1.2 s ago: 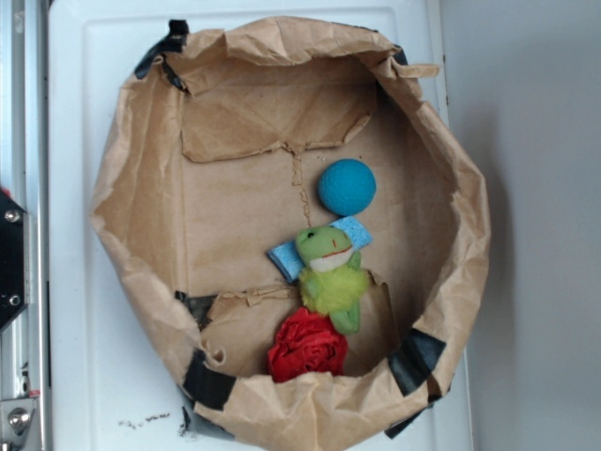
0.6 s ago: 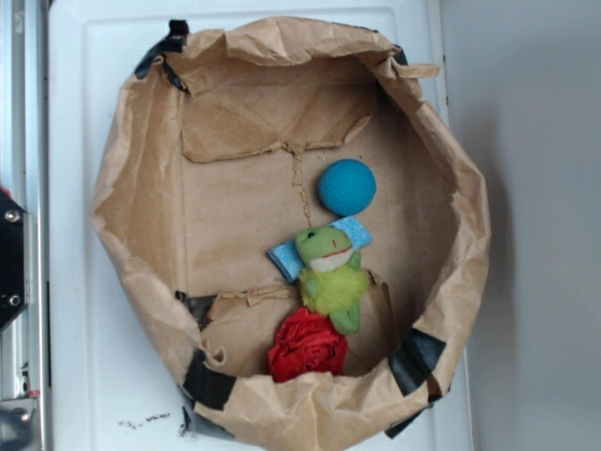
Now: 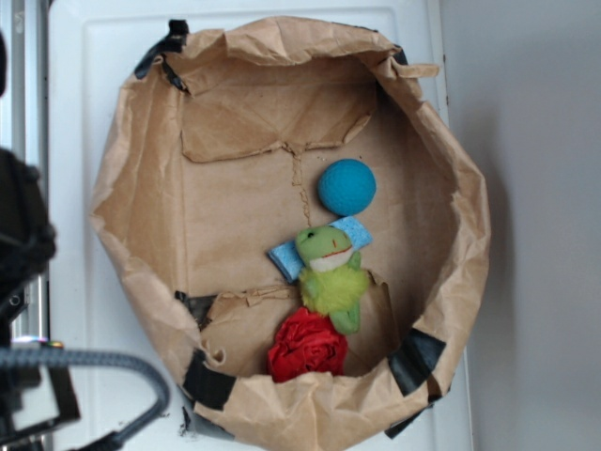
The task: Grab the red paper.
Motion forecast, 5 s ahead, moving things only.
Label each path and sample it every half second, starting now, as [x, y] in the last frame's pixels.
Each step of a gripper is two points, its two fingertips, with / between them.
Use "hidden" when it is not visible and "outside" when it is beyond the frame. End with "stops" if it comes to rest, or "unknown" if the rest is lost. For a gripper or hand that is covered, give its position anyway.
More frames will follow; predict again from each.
robot's right gripper: [19, 257]/[54, 414] [22, 258]/[58, 414] [237, 288]/[325, 385] [320, 293]/[402, 363] [292, 289]/[368, 360] [271, 259]/[360, 315] [242, 286]/[320, 339] [242, 354]/[324, 404] [281, 369]/[363, 411] [294, 376]/[356, 405] [335, 357]/[370, 373]

